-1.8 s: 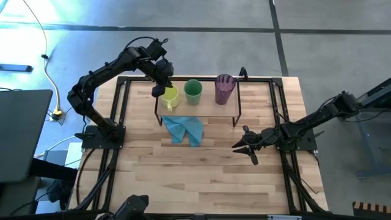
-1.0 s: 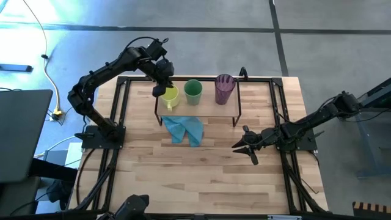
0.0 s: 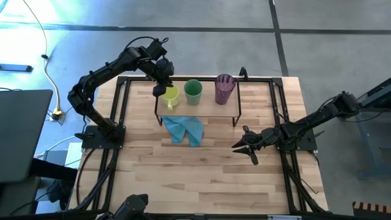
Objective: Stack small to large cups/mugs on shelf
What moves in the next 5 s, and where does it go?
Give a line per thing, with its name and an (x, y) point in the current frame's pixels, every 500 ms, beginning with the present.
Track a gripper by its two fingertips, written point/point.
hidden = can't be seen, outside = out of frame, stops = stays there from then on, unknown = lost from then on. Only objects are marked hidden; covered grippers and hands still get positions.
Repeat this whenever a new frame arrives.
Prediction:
robot's left gripper: (173, 85)/(173, 86) (173, 85)/(173, 86) (173, 85)/(173, 87) (172, 84)/(172, 88) (173, 83)/(173, 88) (173, 82)/(172, 87) (173, 76)/(172, 82) (159, 76)/(157, 83) (143, 87)/(141, 95) (139, 89)/(138, 97) (150, 100)/(149, 107)
robot's right gripper: (232, 151)/(231, 148) (232, 151)/(231, 148) (232, 151)/(232, 148) (232, 151)/(231, 148) (232, 151)/(232, 148) (232, 151)/(232, 148) (232, 151)/(232, 148) (231, 149)/(230, 145) (238, 140)/(237, 136) (248, 133)/(247, 129) (247, 128)/(247, 124)

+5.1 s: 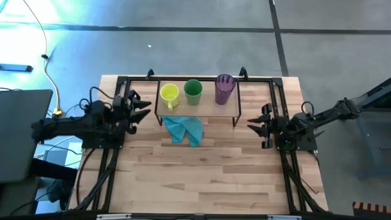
robot's left gripper: (152, 103)/(151, 109) (157, 113)/(157, 120) (152, 115)/(151, 122) (152, 117)/(151, 124) (151, 119)/(149, 126) (151, 119)/(149, 127) (151, 120)/(150, 127) (152, 121)/(151, 128) stops
robot's right gripper: (247, 125)/(247, 121) (246, 129)/(245, 125) (248, 130)/(248, 126) (254, 129)/(253, 125) (259, 136)/(258, 132) (255, 136)/(254, 132) (255, 135)/(254, 131) (252, 129)/(251, 125) (251, 127)/(251, 123) (252, 129)/(252, 125) (249, 130)/(248, 126)

